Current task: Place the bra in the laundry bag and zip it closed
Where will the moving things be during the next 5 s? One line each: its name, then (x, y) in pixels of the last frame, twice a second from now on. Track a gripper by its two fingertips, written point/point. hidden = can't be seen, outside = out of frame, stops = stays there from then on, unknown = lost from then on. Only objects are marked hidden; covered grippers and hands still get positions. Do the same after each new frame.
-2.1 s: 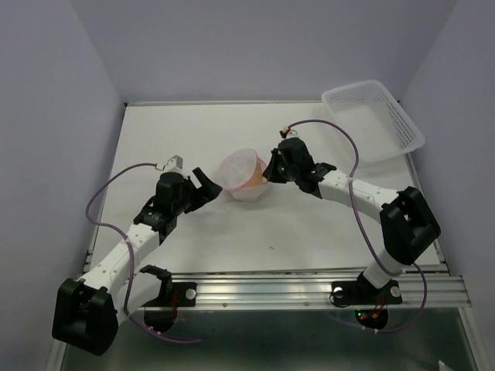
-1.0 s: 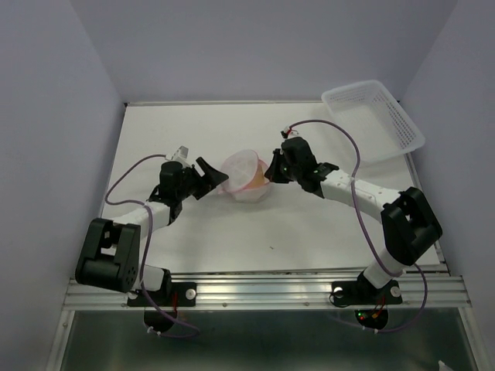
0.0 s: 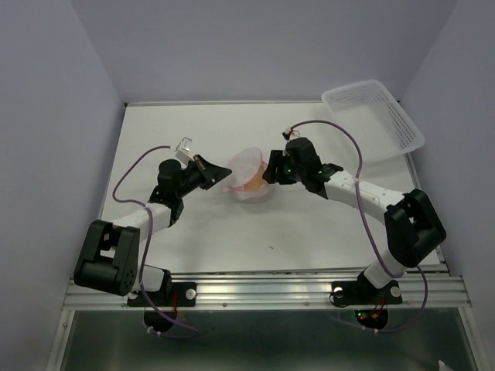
white mesh laundry bag with pink zipper: (247, 175) (247, 175) (247, 175) (247, 175) (247, 175) (249, 174) (250, 171) (251, 173) (252, 180) (251, 193) (251, 196)
beige bra: (252, 181) (252, 179) hidden (252, 177) (252, 177) (252, 176) (253, 173) (253, 173) (253, 182) (253, 197) (252, 199)
robot's left gripper: (230, 170)/(230, 170) (231, 171)/(231, 171) (197, 178)/(197, 178) (172, 201)/(187, 188) (168, 206)/(186, 189) (167, 205)/(186, 188) (166, 205)/(184, 187) (166, 205)/(184, 187) (172, 199)/(191, 183) (200, 185)/(216, 179) (219, 188)/(233, 188)
robot's right gripper: (262, 176)/(274, 176) (273, 170)/(295, 157) (241, 197)/(244, 168) (237, 207)/(231, 181) (235, 202)/(231, 180) (232, 194)/(229, 171) (234, 184)/(232, 163) (238, 178)/(238, 172) (241, 170)/(241, 169) (250, 180)/(250, 179) (249, 178)/(249, 178)

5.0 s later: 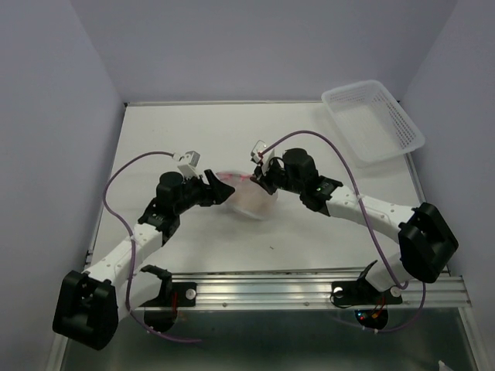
robot's left gripper: (219, 188)/(233, 188) (223, 176)/(234, 176) (230, 177)/(234, 177) (227, 177)/(232, 178) (228, 178)/(233, 179) (231, 180)/(232, 180) (225, 182)/(225, 182) (227, 183)/(227, 183) (238, 170)/(238, 170) (245, 171)/(245, 171) (246, 173)/(246, 173)
robot's right gripper: (249, 178)/(249, 178) (248, 180)/(249, 180) (249, 180)/(249, 180) (250, 179)/(250, 178) (250, 178)/(251, 178) (251, 177)/(252, 177) (256, 177)/(256, 177) (267, 178)/(269, 174) (260, 173)/(272, 153) (241, 189)/(248, 168) (243, 179)/(250, 163)

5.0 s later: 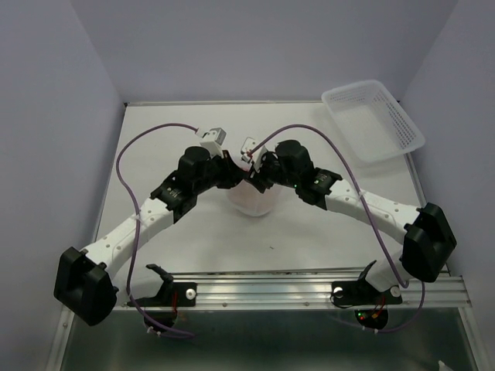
white mesh laundry bag with pink zipper: (252, 189) (249, 194) (252, 199) (244, 188) (232, 172) (248, 184) (249, 186) (252, 194) (245, 195) (232, 175) (247, 186)
beige bra: (253, 196) (250, 199) (251, 200) (246, 194) (233, 179) (248, 190) (249, 192) (252, 201) (245, 201) (231, 183) (248, 195)
robot's left gripper: (246, 173)/(246, 173) (242, 174)/(242, 174) (227, 175)/(227, 175) (227, 166)/(227, 166) (239, 164)/(239, 164) (245, 170)/(246, 170) (247, 171)/(247, 171) (232, 176)/(233, 176) (221, 179)/(221, 179) (230, 159)/(231, 159) (236, 165)/(236, 165)
robot's right gripper: (243, 179)/(250, 163) (247, 172)/(248, 171) (264, 178)/(265, 177) (257, 186)/(268, 163) (248, 178)/(255, 153) (252, 184)/(255, 158) (247, 172)/(248, 166) (255, 171)/(255, 170) (259, 183)/(260, 177) (251, 189)/(258, 162) (245, 177)/(253, 151)

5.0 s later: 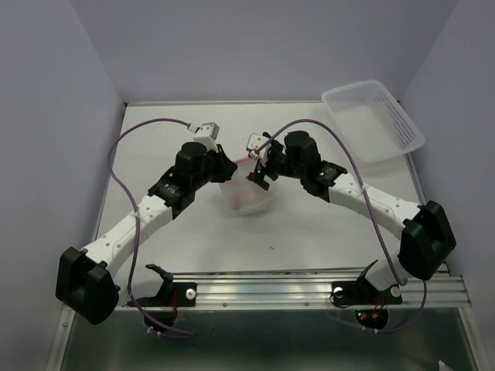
white mesh laundry bag with pink zipper: (248, 187) (233, 176) (243, 183) (246, 191) (246, 195) (240, 190) (245, 184) (244, 184) (246, 198) (247, 200) (252, 196)
beige bra: (250, 196) (233, 185) (243, 189) (245, 196) (245, 201) (240, 199) (245, 193) (245, 193) (246, 203) (246, 206) (251, 201)
robot's left gripper: (235, 165)/(235, 165) (240, 168)/(240, 168) (240, 168)/(240, 168) (224, 169)/(225, 169) (224, 179)/(224, 179) (230, 172)/(230, 172) (232, 172)/(232, 172) (233, 173)/(233, 173) (235, 173)/(235, 173) (227, 177)/(227, 177) (234, 171)/(234, 171)
robot's right gripper: (245, 177)/(253, 151) (243, 178)/(249, 152) (241, 169)/(243, 165) (248, 170)/(248, 169) (254, 177)/(254, 176) (248, 183)/(254, 159) (242, 181)/(248, 158) (239, 178)/(242, 164) (243, 173)/(243, 173) (246, 176)/(246, 176) (252, 172)/(252, 172)

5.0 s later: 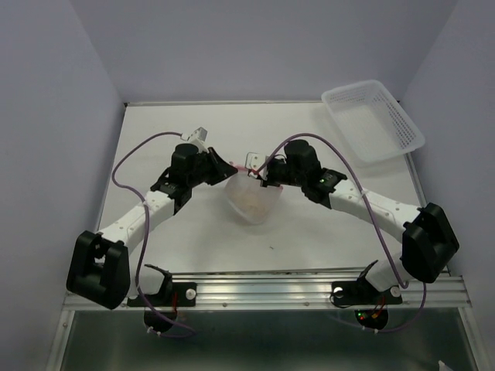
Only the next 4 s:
white mesh laundry bag with pink zipper: (253, 196) (259, 163) (256, 163) (252, 164) (253, 163) (253, 165) (253, 166) (252, 163) (252, 162)
beige bra: (251, 201) (259, 170) (256, 171) (252, 172) (253, 171) (254, 172) (253, 172) (252, 169) (251, 167)
robot's left gripper: (234, 168)/(235, 168) (246, 134)/(246, 134) (237, 148)/(237, 148) (239, 159)/(240, 159) (240, 172)/(247, 172) (232, 168)/(252, 172) (202, 162)/(226, 160) (195, 166)/(220, 162) (166, 174)/(189, 159)
robot's right gripper: (253, 170)/(253, 170) (263, 139)/(264, 138) (259, 167)/(264, 147) (256, 154)/(277, 137) (258, 147)/(282, 141) (256, 146)/(280, 140) (269, 179)/(292, 174) (273, 164)/(298, 159) (343, 147)/(370, 158)

